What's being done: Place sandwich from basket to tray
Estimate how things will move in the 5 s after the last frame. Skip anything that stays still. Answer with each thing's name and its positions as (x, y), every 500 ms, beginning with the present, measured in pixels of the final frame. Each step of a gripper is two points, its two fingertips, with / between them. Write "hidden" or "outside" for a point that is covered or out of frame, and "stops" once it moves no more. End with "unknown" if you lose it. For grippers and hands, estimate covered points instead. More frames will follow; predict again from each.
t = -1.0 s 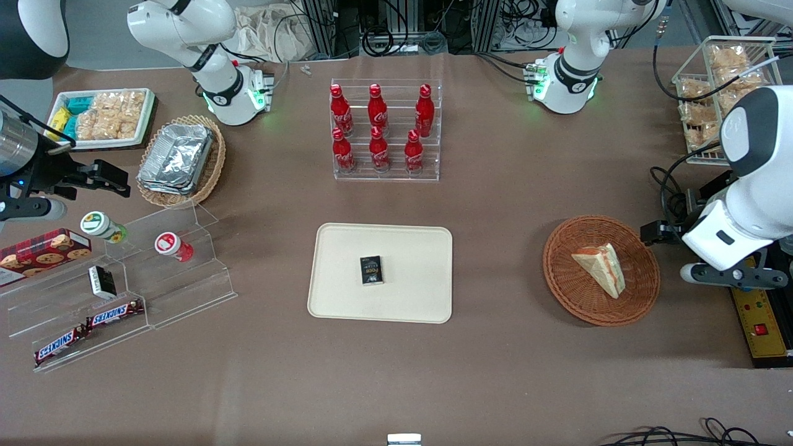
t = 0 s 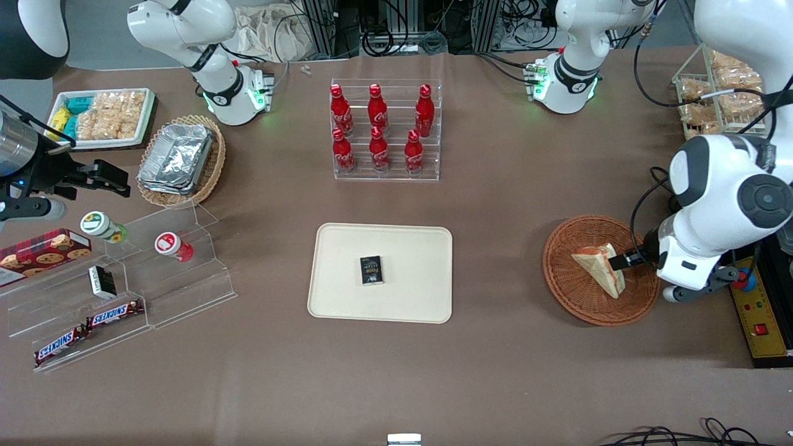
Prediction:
triangular wrapped sandwich: (601, 268) (601, 268) (601, 268) (603, 268) (609, 268) (607, 263) hidden hidden (434, 276) stops
gripper: (619, 270)/(654, 255) (612, 273)/(637, 252) (603, 275)/(625, 252) (601, 271)/(614, 258) (618, 267)/(625, 260) (576, 253)/(584, 248) (450, 261)/(458, 260) (433, 270)/(440, 270) (426, 280)/(454, 276) (555, 256)/(598, 246) (636, 250)/(680, 246)

